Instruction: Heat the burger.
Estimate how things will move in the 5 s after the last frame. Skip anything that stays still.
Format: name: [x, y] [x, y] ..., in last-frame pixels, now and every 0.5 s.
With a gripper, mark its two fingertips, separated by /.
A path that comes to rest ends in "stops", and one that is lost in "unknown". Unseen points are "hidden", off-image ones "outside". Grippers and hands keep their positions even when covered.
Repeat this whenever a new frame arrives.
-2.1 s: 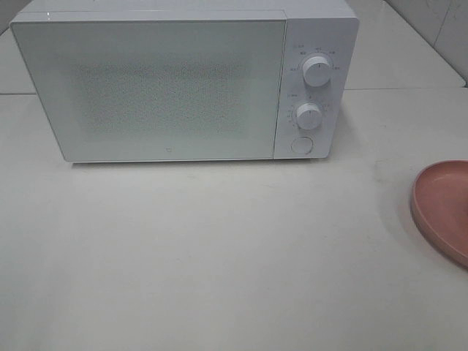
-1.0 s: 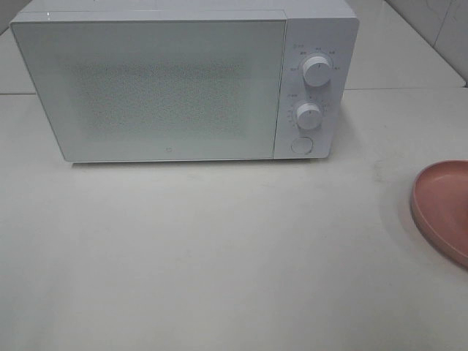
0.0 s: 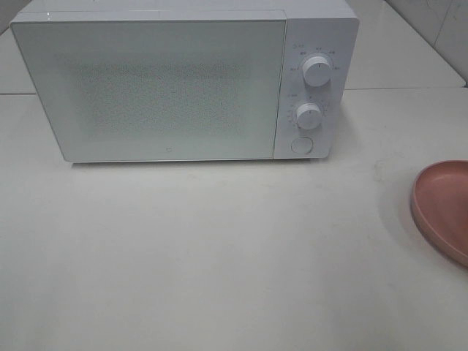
black robot gripper: outside outside [431, 88]/[439, 88] [392, 118]/[399, 118] [344, 135]/[350, 135] [325, 139]/[332, 140] [334, 144]/[339, 147] [336, 151]/[338, 156] [325, 156]/[326, 161] [310, 155]/[310, 161] [303, 153]/[303, 159]

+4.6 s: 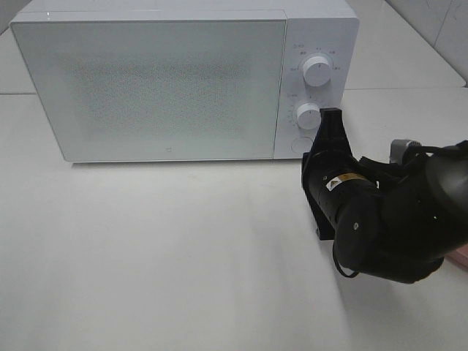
black robot gripper: [306, 154]/[306, 160] [302, 153]/[302, 159] [298, 151]/[298, 157] [297, 147]/[297, 153] [300, 144]/[300, 150] stops

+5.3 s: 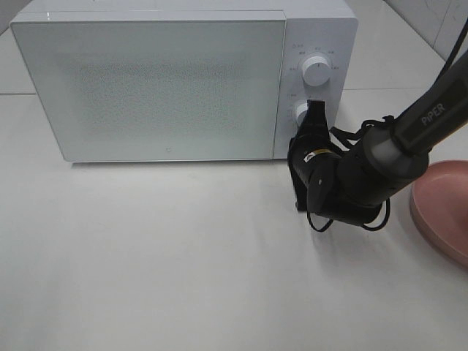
white microwave door: [155, 91] [129, 124] [107, 151] stops
black robot gripper: [298, 142]/[298, 148] [297, 141]/[297, 147] [296, 141]/[296, 147] [297, 141]/[297, 147] [300, 144]/[300, 150] [305, 150]/[306, 155] [311, 160]/[313, 165] [316, 176]/[320, 180] [340, 215]/[348, 217] [384, 212]/[399, 210] [384, 207]/[425, 198]

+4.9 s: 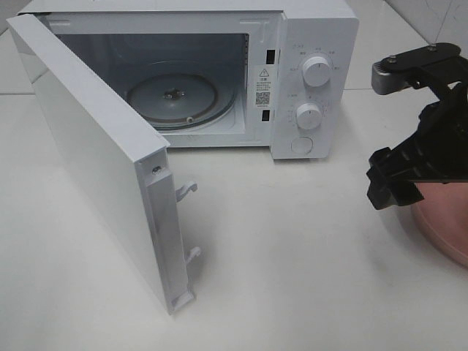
black robot gripper: [376, 207]/[414, 200] [417, 205]/[467, 193] [406, 215]/[463, 203] [395, 226]/[458, 213] [387, 233]/[454, 220] [392, 228]/[458, 214] [394, 230]/[458, 218] [396, 230]/[460, 220] [395, 230]/[457, 220] [392, 236]/[451, 227] [398, 234]/[442, 227]

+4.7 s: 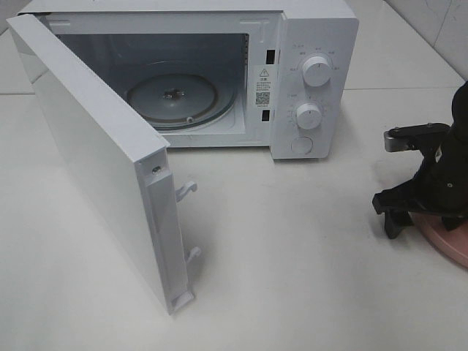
pink plate: [467, 214] [467, 214] [467, 214] [467, 214] [467, 208] [467, 201] [467, 202] [467, 206] [464, 211] [448, 211] [415, 204]
burger: hidden hidden hidden hidden hidden hidden hidden hidden hidden [462, 168] [431, 160]
black robot gripper: [391, 237]/[449, 229] [404, 231]/[436, 225] [415, 226]/[424, 222] [417, 228]/[426, 224] [422, 229]/[430, 224] [441, 238]/[449, 232] [459, 247]/[464, 240] [467, 258]/[467, 250] [463, 267]/[465, 259] [453, 267]/[456, 259] [438, 256]/[441, 247]

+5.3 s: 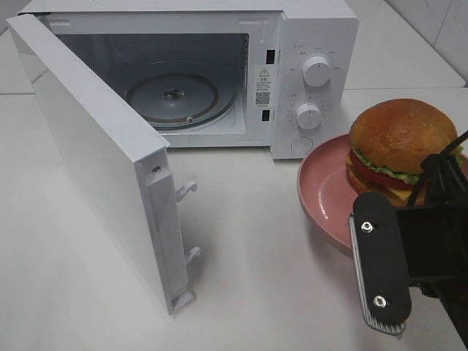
pink plate: [393, 198] [344, 193] [330, 184] [324, 177] [322, 171] [313, 163] [287, 153] [264, 142] [246, 137] [227, 137] [210, 135]
burger: [403, 156] [343, 144] [326, 137] [320, 131] [317, 125] [308, 117] [278, 113] [255, 105] [238, 102] [220, 103] [203, 103]
black robot gripper: [429, 247]/[431, 238] [396, 234]/[399, 225] [392, 217]/[395, 208] [392, 203]/[395, 194] [391, 195]/[395, 186] [383, 187]/[386, 179] [354, 177]/[357, 169] [322, 165]/[326, 156] [300, 160]/[304, 151] [278, 157]/[282, 148] [257, 151]/[260, 143]

